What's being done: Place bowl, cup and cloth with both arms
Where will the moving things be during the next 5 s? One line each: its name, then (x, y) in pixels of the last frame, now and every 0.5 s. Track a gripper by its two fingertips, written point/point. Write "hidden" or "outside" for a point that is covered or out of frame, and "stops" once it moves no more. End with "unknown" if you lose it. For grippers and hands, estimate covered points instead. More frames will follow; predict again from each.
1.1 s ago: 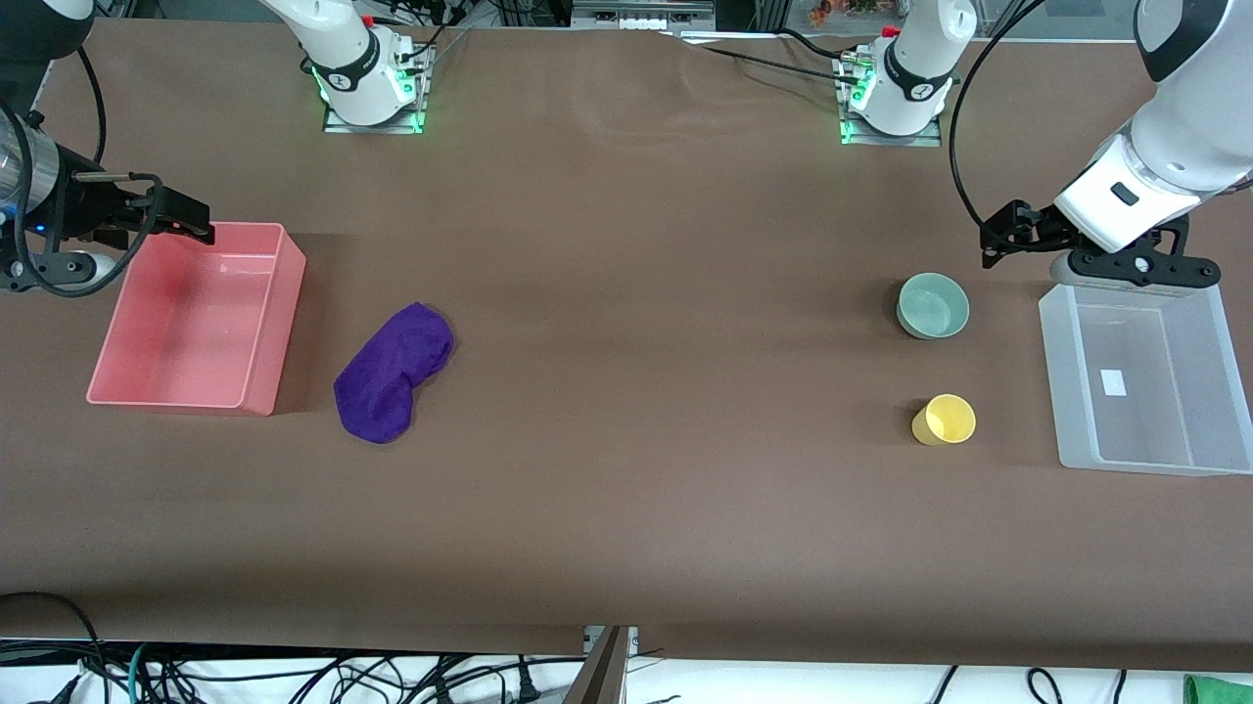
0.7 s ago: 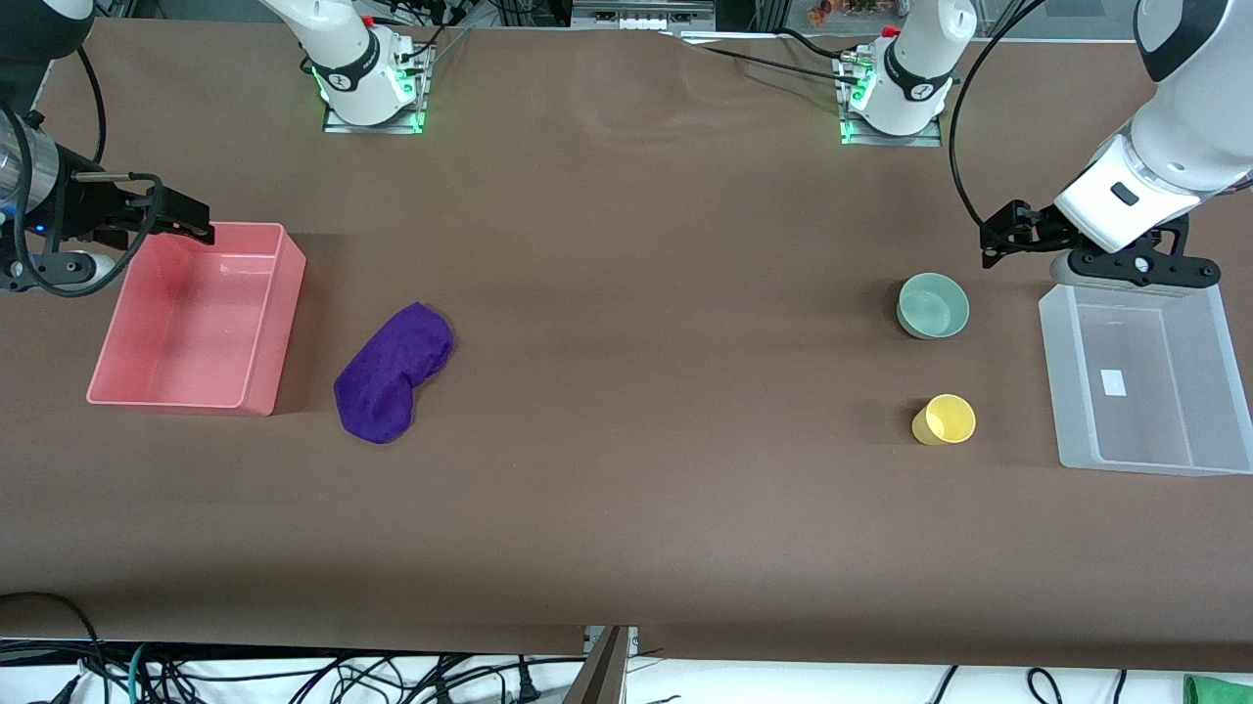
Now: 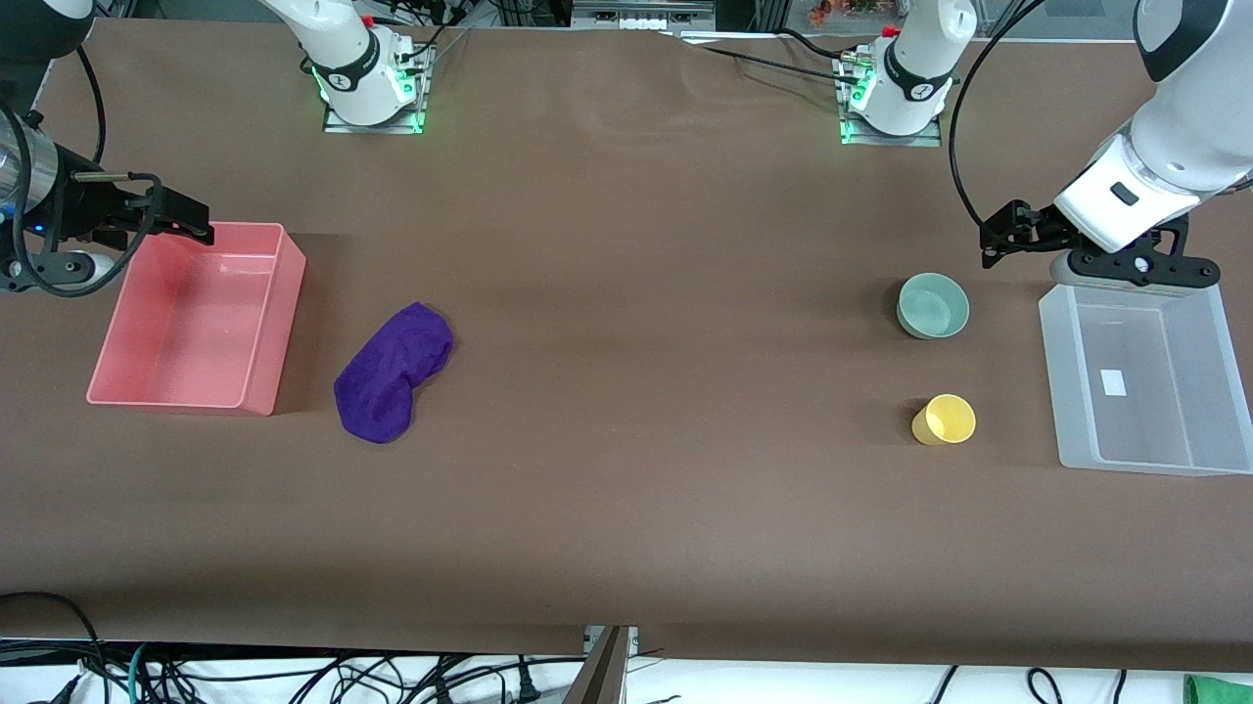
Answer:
purple cloth: (394, 372) (394, 372) (394, 372) (394, 372) (394, 372) (398, 372) (401, 370) (328, 348) (206, 312) (174, 301) (205, 307)
green bowl: (932, 305) (932, 305) (932, 305) (932, 305) (932, 305) (925, 299) (945, 307) (1074, 312) (1139, 336) (1122, 352) (1122, 352)
robot's left gripper: (988, 261)/(1064, 269) (988, 261)/(1064, 269) (973, 265)/(1044, 280) (968, 297)/(1018, 328) (931, 297)/(968, 328) (933, 316)/(946, 329) (967, 333)/(968, 334) (1115, 342)/(1116, 344) (1179, 373)/(1180, 374) (1148, 375)/(1154, 382) (1144, 371)/(1185, 411)
robot's right gripper: (128, 242)/(208, 237) (146, 255)/(222, 250) (225, 320)/(289, 315) (318, 361)/(372, 367) (355, 372)/(403, 384) (379, 367)/(414, 378) (398, 372)/(402, 373) (333, 356)/(337, 356) (165, 312)/(170, 312) (160, 308)/(164, 308) (188, 303)/(195, 303)

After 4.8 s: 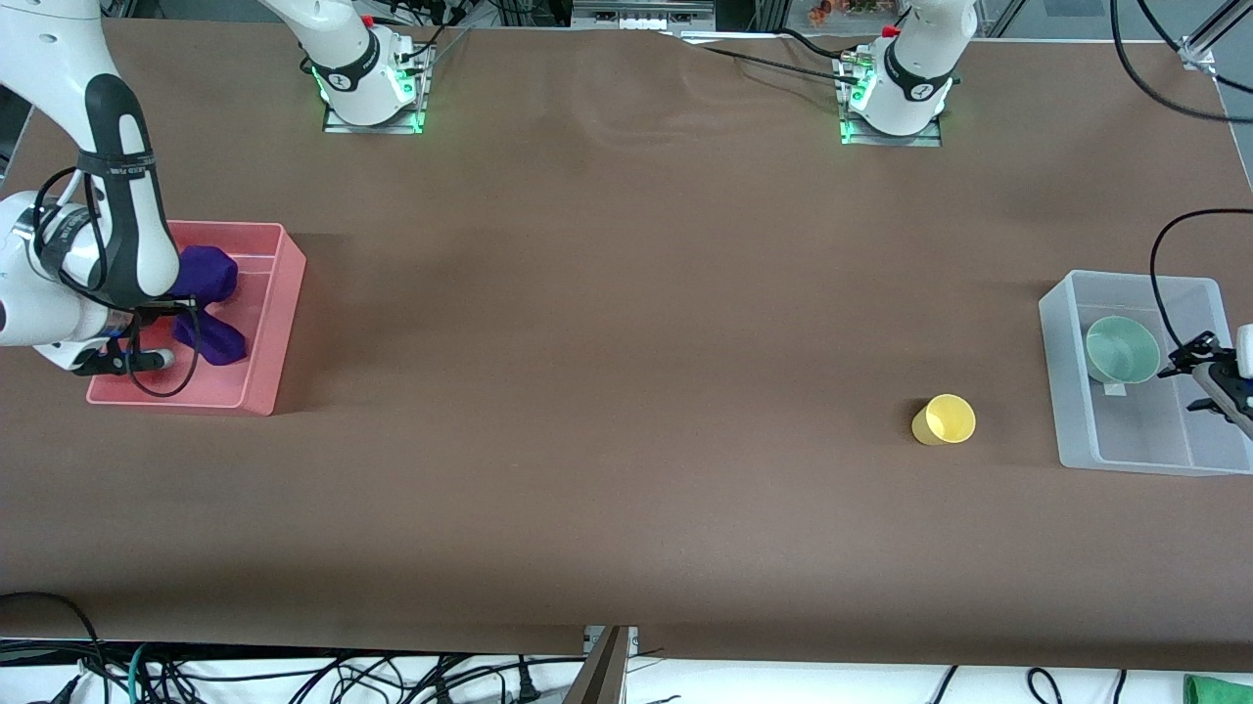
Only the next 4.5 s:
yellow cup: (944, 420) (944, 420) (944, 420) (944, 423) (1058, 372) (1118, 338) (1128, 345) hidden hidden (1128, 356)
robot's left gripper: (1163, 374)/(1190, 402) (1044, 388)/(1097, 424) (940, 415)/(985, 434) (955, 430)/(962, 433) (1047, 389)/(1049, 390) (1176, 328)/(1178, 329) (1183, 331)/(1213, 352) (1110, 314)/(1177, 355) (1019, 309)/(1090, 338) (1027, 293)/(1102, 313)
robot's right gripper: (187, 305)/(191, 305) (161, 308)/(193, 306) (107, 303)/(172, 289) (159, 276)/(229, 259) (82, 257)/(167, 241) (84, 242)/(168, 230) stops

